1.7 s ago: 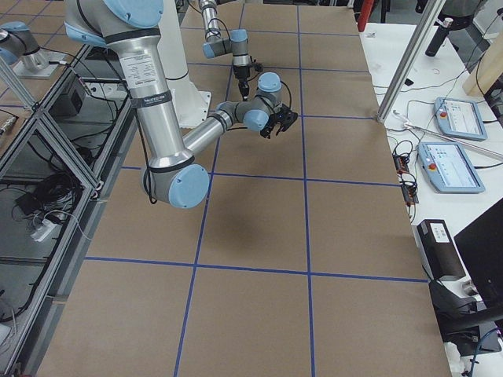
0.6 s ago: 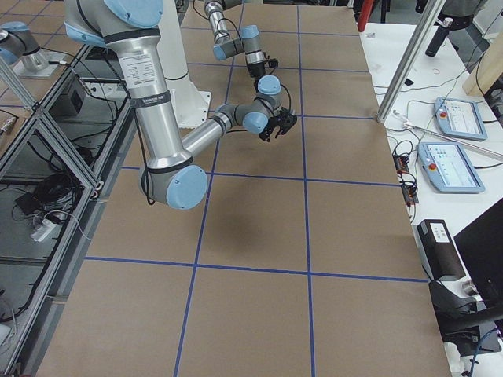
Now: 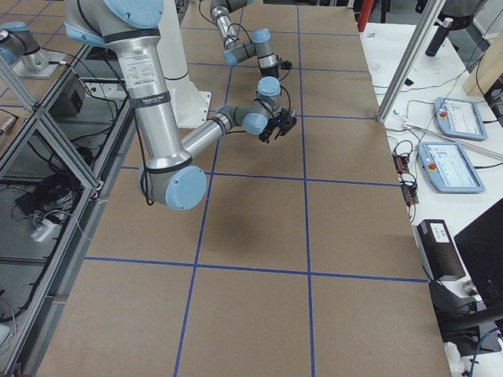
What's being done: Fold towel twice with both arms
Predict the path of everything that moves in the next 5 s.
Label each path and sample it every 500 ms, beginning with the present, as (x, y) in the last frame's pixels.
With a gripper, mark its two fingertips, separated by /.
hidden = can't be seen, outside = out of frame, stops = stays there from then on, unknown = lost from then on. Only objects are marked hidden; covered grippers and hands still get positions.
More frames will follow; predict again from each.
robot's left gripper: (279, 105)/(279, 105) (290, 103)/(290, 103) (292, 103)/(292, 103) (294, 104)/(294, 104) (298, 107)/(298, 107) (300, 109)/(302, 109) (304, 106)/(313, 108) (304, 106)/(313, 108) (301, 109)/(310, 112) (302, 114)/(312, 116) (306, 113)/(316, 115)
robot's right gripper: (281, 129)/(268, 141) (280, 129)/(268, 141) (280, 129)/(267, 142) (280, 130)/(267, 142) (279, 130)/(266, 143) (278, 130)/(265, 143) (277, 130)/(265, 143) (277, 131)/(264, 144) (274, 137)/(262, 150) stops

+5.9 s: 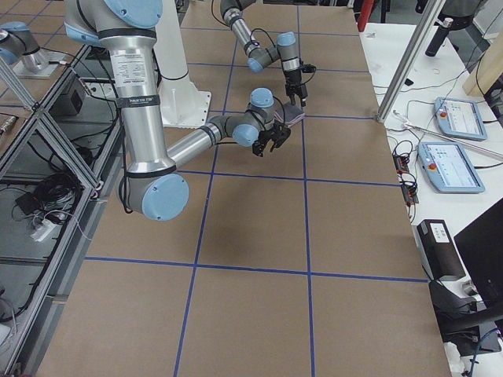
robot's left gripper: (294, 104)/(304, 105) (291, 107)/(300, 109) (292, 105)/(301, 107) (289, 105)/(298, 107) (285, 108)/(295, 110) (287, 102)/(297, 104) (285, 77)/(294, 77) (282, 42)/(285, 45) (283, 15)/(281, 23) (278, 2)/(275, 10) outside/(274, 5)
robot's right gripper: (274, 141)/(261, 155) (274, 140)/(261, 154) (274, 139)/(261, 153) (273, 140)/(261, 154) (273, 141)/(261, 155) (274, 142)/(262, 155) (279, 147)/(267, 162) (286, 166)/(276, 184) (286, 195)/(283, 217) (280, 210)/(282, 234) (280, 210)/(281, 233)

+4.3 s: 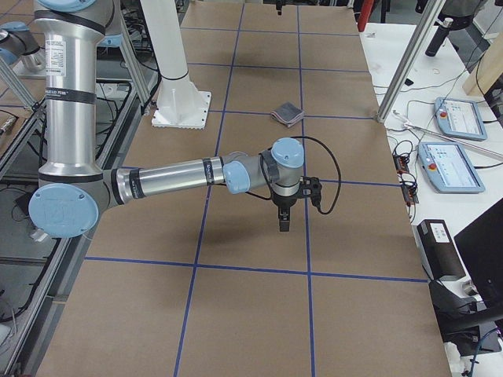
robot's left gripper: (281, 6)/(278, 14) (276, 1)/(274, 6) outside/(274, 5) outside/(274, 3) outside stops
robot's right gripper: (282, 206)/(283, 229) (280, 211)/(281, 235) (280, 209)/(280, 233) (280, 215)/(279, 240) (280, 223)/(278, 248) (280, 222)/(278, 247) (279, 223)/(279, 248) (276, 224)/(278, 250) stops

